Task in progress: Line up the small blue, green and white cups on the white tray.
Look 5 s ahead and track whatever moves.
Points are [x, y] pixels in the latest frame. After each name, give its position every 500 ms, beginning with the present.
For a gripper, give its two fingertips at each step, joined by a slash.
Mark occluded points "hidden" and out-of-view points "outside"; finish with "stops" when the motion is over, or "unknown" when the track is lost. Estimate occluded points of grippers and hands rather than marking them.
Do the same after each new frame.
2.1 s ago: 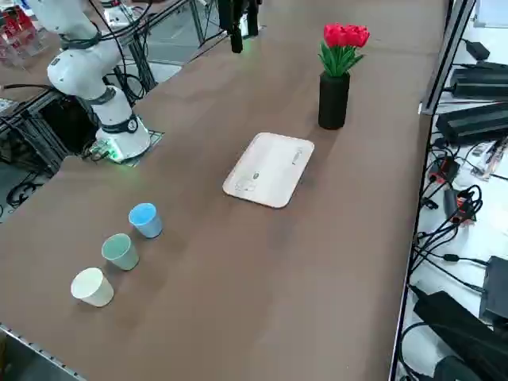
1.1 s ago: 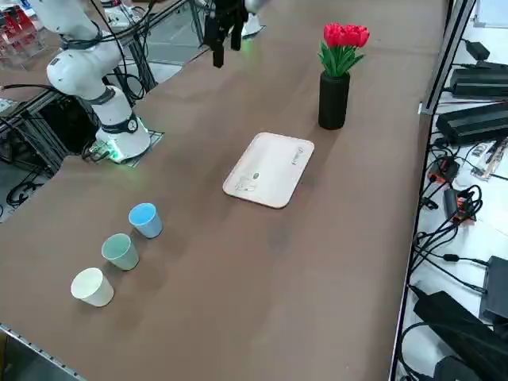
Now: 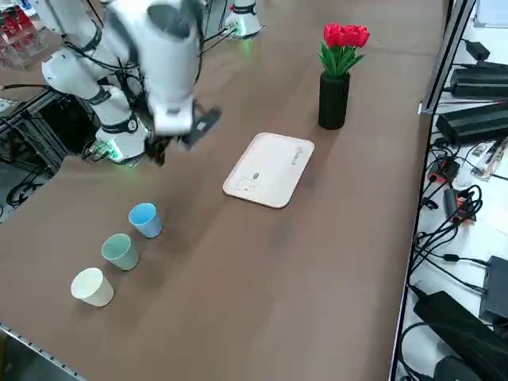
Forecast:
small blue cup: [145, 220] [145, 220] [145, 220] [145, 220] [146, 219] [167, 205] [203, 177] [268, 124] [273, 130] [279, 135] [282, 138]
gripper: [158, 166]/[181, 145] [142, 199]/[163, 177] [141, 211]/[162, 189] [144, 219]/[163, 199] [153, 216]/[158, 210] [161, 210]/[162, 209] [214, 168]/[215, 167] [271, 120]/[272, 119] [284, 129]/[285, 128] [285, 135]/[285, 133] [286, 132]/[295, 120]

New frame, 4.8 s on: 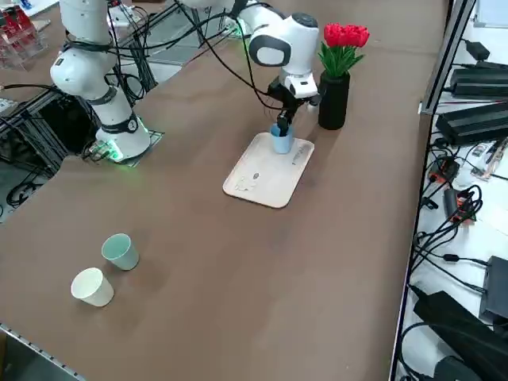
small green cup: [120, 252] [120, 252] [120, 252] [120, 252] [120, 252] [120, 252] [120, 252] [120, 252] [120, 250] [121, 244] [135, 231]
gripper: [284, 136]/[288, 130] [285, 118]/[300, 104] [254, 117]/[283, 110] [205, 172]/[241, 175] [135, 218]/[171, 228] [105, 239]/[138, 249] [113, 242]/[144, 251] [117, 247]/[146, 255] [119, 251]/[136, 256] [130, 252]/[131, 253] [146, 228]/[147, 229]

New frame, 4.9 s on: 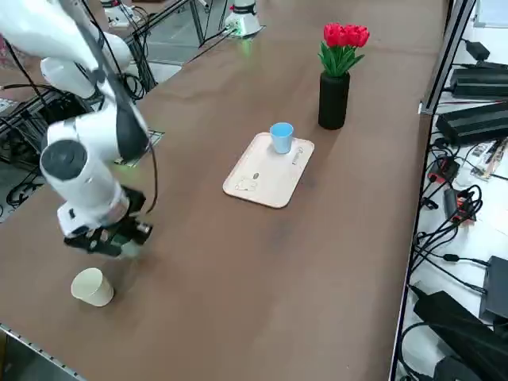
small green cup: [122, 239] [172, 208] [221, 178] [271, 147] [269, 152] [268, 158] stops
gripper: [138, 240]/[139, 241] [191, 181]/[192, 181] [259, 149]/[260, 149] [283, 147]/[284, 148] [286, 150]/[287, 150] [282, 158]/[282, 158] [279, 161]/[280, 161] [280, 160]/[281, 160] [276, 159]/[286, 162] [264, 146]/[292, 153] [213, 160]/[244, 173]

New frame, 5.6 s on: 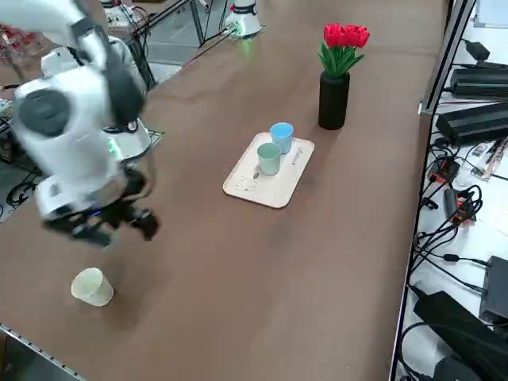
small white cup: [92, 287] [92, 287] [92, 287] [92, 287] [93, 285] [95, 274] [124, 248] [178, 205] [233, 163] [250, 166] [255, 169]
gripper: [116, 226]/[151, 237] [83, 263]/[117, 270] [86, 281]/[119, 286] [88, 284]/[117, 289] [100, 289]/[109, 291] [105, 288]/[105, 288] [133, 237]/[134, 237] [203, 183]/[204, 183] [247, 167]/[247, 167] [264, 168]/[265, 169] [266, 171]/[267, 171]

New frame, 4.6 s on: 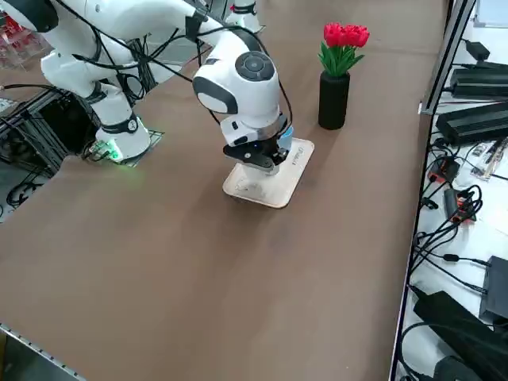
small white cup: [254, 167] [256, 170] [257, 172] [259, 175] [258, 177] stops
gripper: [265, 169]/[266, 169] [267, 172]/[267, 172] [270, 175]/[270, 175] [268, 180]/[269, 180] [268, 182]/[268, 182] [266, 182]/[270, 183] [256, 177]/[278, 184] [253, 149]/[283, 155] [244, 124]/[279, 118] [234, 127]/[263, 111] [244, 112]/[262, 90]

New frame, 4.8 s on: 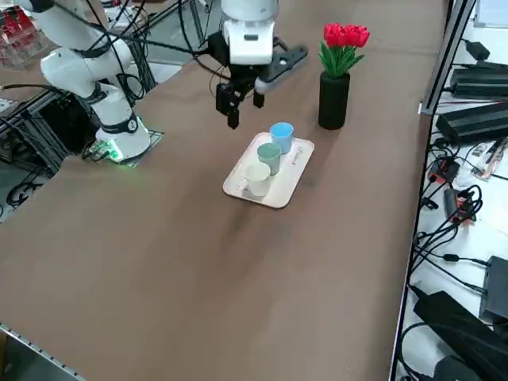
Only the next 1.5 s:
gripper: [234, 126]/[259, 106] [252, 94]/[263, 71] [251, 68]/[260, 49] [243, 67]/[254, 49]

